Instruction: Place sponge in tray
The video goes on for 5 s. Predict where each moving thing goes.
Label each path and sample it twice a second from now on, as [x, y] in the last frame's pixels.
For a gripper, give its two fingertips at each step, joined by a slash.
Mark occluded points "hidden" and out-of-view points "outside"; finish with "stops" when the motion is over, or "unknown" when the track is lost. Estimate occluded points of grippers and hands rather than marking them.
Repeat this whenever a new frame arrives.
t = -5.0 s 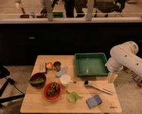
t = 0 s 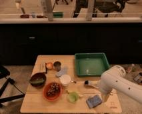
blue sponge: [94, 101] [94, 100] [95, 100] [95, 99] [95, 98] [96, 97] [96, 96] [96, 95] [96, 94] [97, 93] [97, 92]
robot's right gripper: [103, 101]/[93, 85] [102, 103]/[91, 88] [102, 105]/[91, 90] [102, 107]/[91, 92] [102, 106]/[91, 92] [102, 107]/[92, 93] [100, 105]/[93, 96] [99, 100]/[97, 98] [98, 97]/[98, 96] [99, 93]/[98, 92] [100, 89]/[99, 88]

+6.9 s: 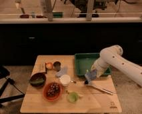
blue sponge: [91, 75] [90, 74] [89, 72] [88, 71] [88, 69] [87, 68] [87, 67] [87, 67] [87, 67] [88, 67] [89, 67]
robot's right gripper: [94, 73]/[93, 72] [93, 69]/[92, 69] [90, 67]/[90, 66] [89, 66]/[88, 65] [89, 66]/[88, 64] [89, 66]/[88, 64] [91, 67]/[87, 62] [90, 65]/[88, 63] [90, 64]/[89, 63] [91, 64]/[90, 64] [91, 65]/[91, 64]

